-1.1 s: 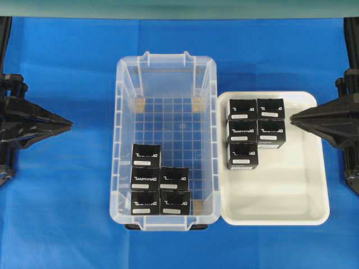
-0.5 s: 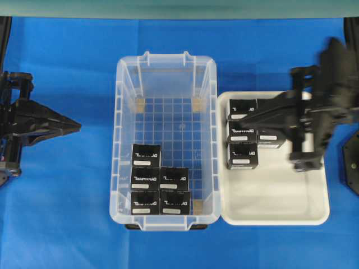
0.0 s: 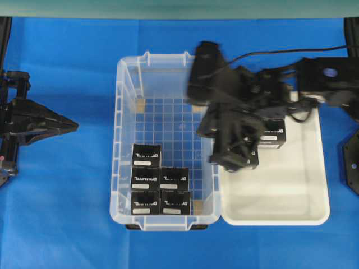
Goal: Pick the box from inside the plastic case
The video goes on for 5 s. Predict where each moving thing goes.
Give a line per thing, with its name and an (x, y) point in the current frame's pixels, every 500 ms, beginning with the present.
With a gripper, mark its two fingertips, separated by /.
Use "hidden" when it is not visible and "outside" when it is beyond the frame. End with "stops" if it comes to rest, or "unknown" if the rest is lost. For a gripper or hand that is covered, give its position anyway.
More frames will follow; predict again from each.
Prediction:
black box with white label: (146, 155) (146, 155) (146, 155) (146, 155) (146, 155) (145, 148) (145, 140) (144, 133) (169, 79) (281, 113) (280, 156)
robot's left gripper: (68, 118)/(68, 118) (64, 119)/(64, 119) (62, 118)/(62, 118) (61, 116)/(61, 116) (58, 117)/(58, 117) (57, 116)/(57, 116) (55, 116)/(55, 116) (53, 115)/(53, 115) (47, 112)/(47, 112) (46, 112)/(46, 112) (43, 105)/(43, 105)
robot's right gripper: (200, 136)/(200, 136) (168, 142)/(168, 138) (146, 148)/(144, 131) (147, 170)/(145, 132) (144, 176)/(142, 139) (143, 169)/(142, 133) (146, 165)/(146, 131) (141, 149)/(141, 127) (166, 96)/(167, 68) (280, 131)/(279, 103) (281, 178)/(279, 154)

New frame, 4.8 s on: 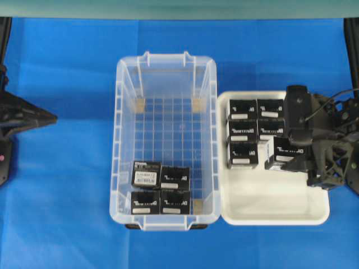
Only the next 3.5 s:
black box with white label: (285, 154) (273, 159) stops
robot's left gripper: (44, 108)/(44, 108) (43, 100)/(43, 100) (44, 100)/(44, 100) (46, 101)/(46, 101) stops
robot's right gripper: (284, 169)/(282, 144) (273, 176)/(271, 153) (270, 171)/(268, 149) (268, 176)/(266, 141) (264, 161)/(264, 122) (298, 136)/(296, 89) (324, 135)/(320, 88) (324, 138)/(320, 92)

